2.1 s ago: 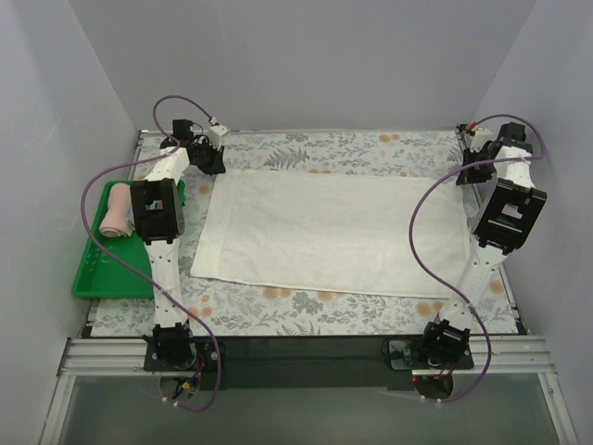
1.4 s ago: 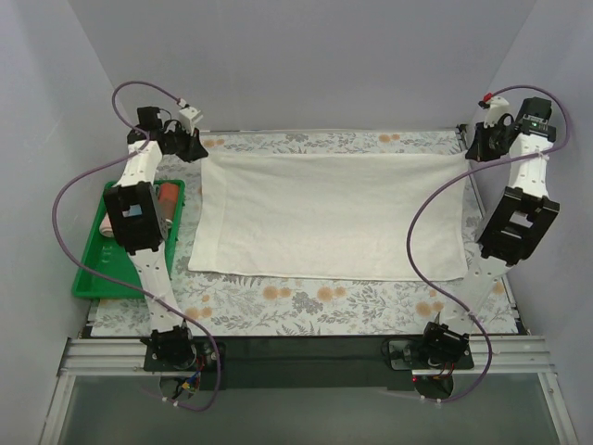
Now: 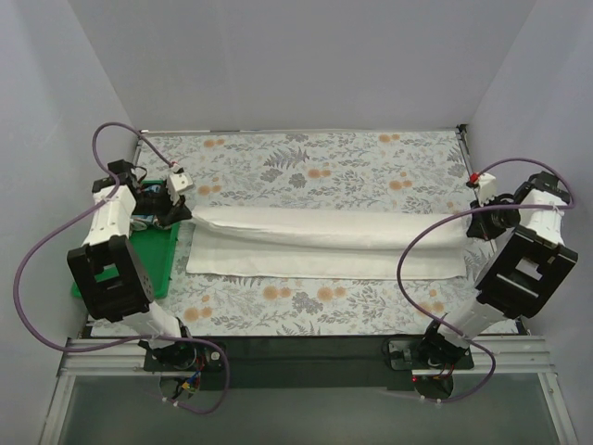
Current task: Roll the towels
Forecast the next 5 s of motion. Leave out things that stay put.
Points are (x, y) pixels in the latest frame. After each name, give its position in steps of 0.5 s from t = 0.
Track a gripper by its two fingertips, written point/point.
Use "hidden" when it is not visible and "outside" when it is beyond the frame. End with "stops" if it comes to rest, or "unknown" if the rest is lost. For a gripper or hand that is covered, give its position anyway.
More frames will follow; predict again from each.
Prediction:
robot's left gripper: (196, 221)/(196, 221) (197, 242)/(197, 242) (193, 239)/(193, 239) (195, 261)/(195, 261) (191, 249)/(191, 249) (193, 258)/(193, 258) (193, 266)/(193, 266) (188, 248)/(188, 248) (188, 267)/(191, 269) (182, 243)/(190, 246) (207, 238)/(216, 240)
robot's right gripper: (468, 233)/(468, 233) (459, 249)/(459, 249) (464, 246)/(464, 246) (463, 248)/(463, 248) (464, 248)/(464, 248) (466, 250)/(466, 250) (464, 252)/(464, 252) (470, 248)/(470, 248) (463, 265)/(464, 264) (465, 243)/(473, 238) (442, 240)/(451, 235)

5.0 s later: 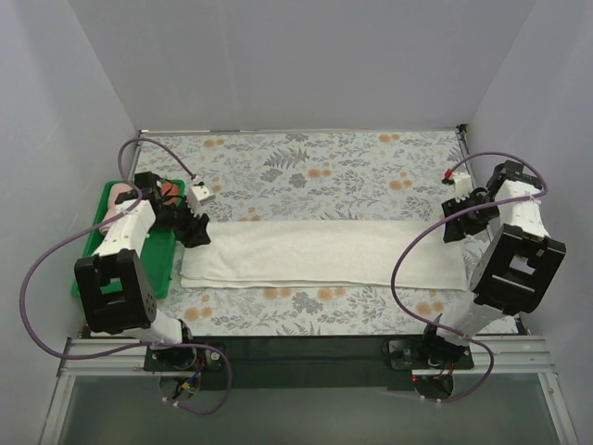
white towel: (324, 254) (324, 254) (324, 254) (324, 253) (324, 252) (324, 250) (324, 250) (327, 246) (338, 228) stops
robot's left gripper: (209, 239)/(217, 240) (231, 244)/(241, 246) (234, 250)/(245, 251) (234, 256)/(242, 257) (236, 255)/(240, 255) (236, 250)/(242, 250) (233, 219)/(236, 219) (227, 238)/(229, 238) (233, 207)/(241, 208) (197, 217)/(204, 219) (201, 230)/(210, 232)
robot's right gripper: (445, 239)/(454, 235) (453, 236)/(466, 235) (448, 239)/(456, 239) (451, 243)/(452, 243) (458, 225)/(458, 225) (453, 229)/(461, 229) (435, 210)/(436, 210) (436, 238)/(439, 237) (438, 210)/(443, 208) (325, 231)/(327, 227) (306, 254)/(307, 251)

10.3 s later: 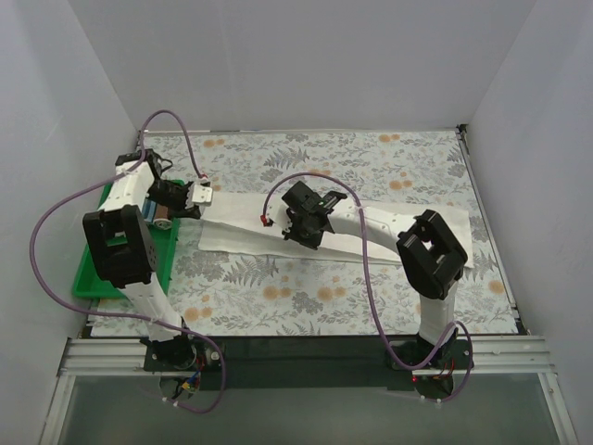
white towel: (335, 230) (335, 231) (335, 232) (335, 232) (333, 225) (332, 214) (332, 215) (328, 216) stops
robot's left gripper: (201, 226)/(201, 226) (203, 254)/(203, 254) (202, 258)/(203, 260) (204, 193)/(205, 194) (222, 219)/(222, 219) (227, 177)/(227, 177) (233, 200)/(233, 200) (229, 219)/(229, 219) (225, 228)/(228, 228) stops
robot's right gripper: (306, 245)/(306, 245) (307, 249)/(307, 249) (306, 256)/(307, 250) (307, 222)/(310, 216) (334, 243)/(336, 241) (324, 238)/(331, 231) (379, 240)/(384, 237) (397, 246)/(401, 243) (445, 211)/(458, 210) (438, 225)/(452, 228) (433, 225)/(443, 228)

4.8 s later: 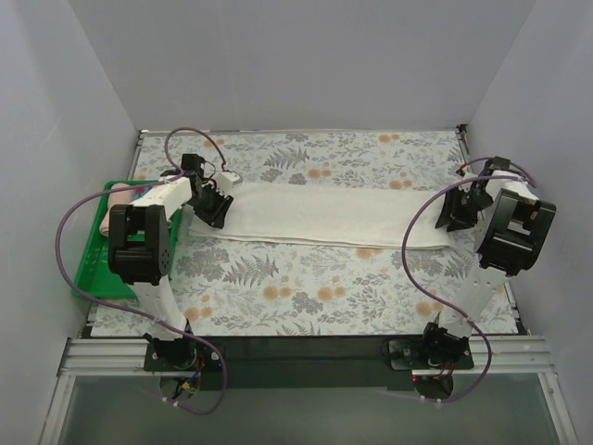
white towel: (325, 215) (325, 215) (325, 215) (325, 215) (319, 215) (297, 213) (291, 213) stops
robot's left gripper: (225, 227)/(230, 226) (225, 227)/(230, 226) (226, 225)/(231, 225) (228, 224)/(233, 224) (221, 225)/(242, 221) (225, 209)/(246, 203) (226, 206)/(247, 197) (225, 208)/(246, 199) (225, 206)/(246, 197) (226, 211)/(247, 202) (223, 219)/(245, 210)
robot's right gripper: (436, 225)/(445, 228) (437, 225)/(455, 231) (448, 224)/(466, 229) (439, 229)/(444, 230) (441, 211)/(441, 211) (366, 208)/(366, 208) (336, 212)/(336, 212) (324, 214)/(324, 214) (308, 205)/(316, 206) (337, 189)/(337, 189) (309, 201)/(315, 201)

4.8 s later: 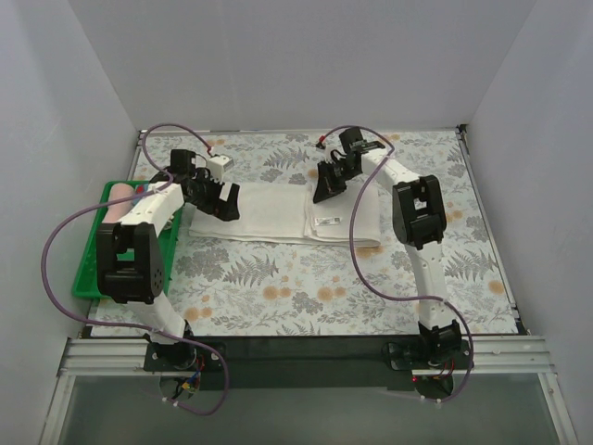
robot's left gripper: (224, 215)/(246, 206) (231, 218)/(244, 213) (244, 216)/(246, 215) (259, 172)/(278, 165) (265, 181)/(267, 180) (278, 189)/(280, 188) (257, 176)/(277, 171) (261, 235)/(272, 251) (265, 282)/(267, 297) (272, 283)/(272, 285) (276, 298)/(276, 298)
robot's right gripper: (314, 200)/(315, 200) (343, 179)/(348, 178) (364, 216)/(364, 216) (320, 283)/(321, 282) (320, 250)/(321, 249) (314, 272)/(314, 271) (317, 225)/(318, 225) (306, 230)/(307, 230) (306, 228)/(307, 228) (293, 252)/(293, 252) (295, 272)/(295, 272)

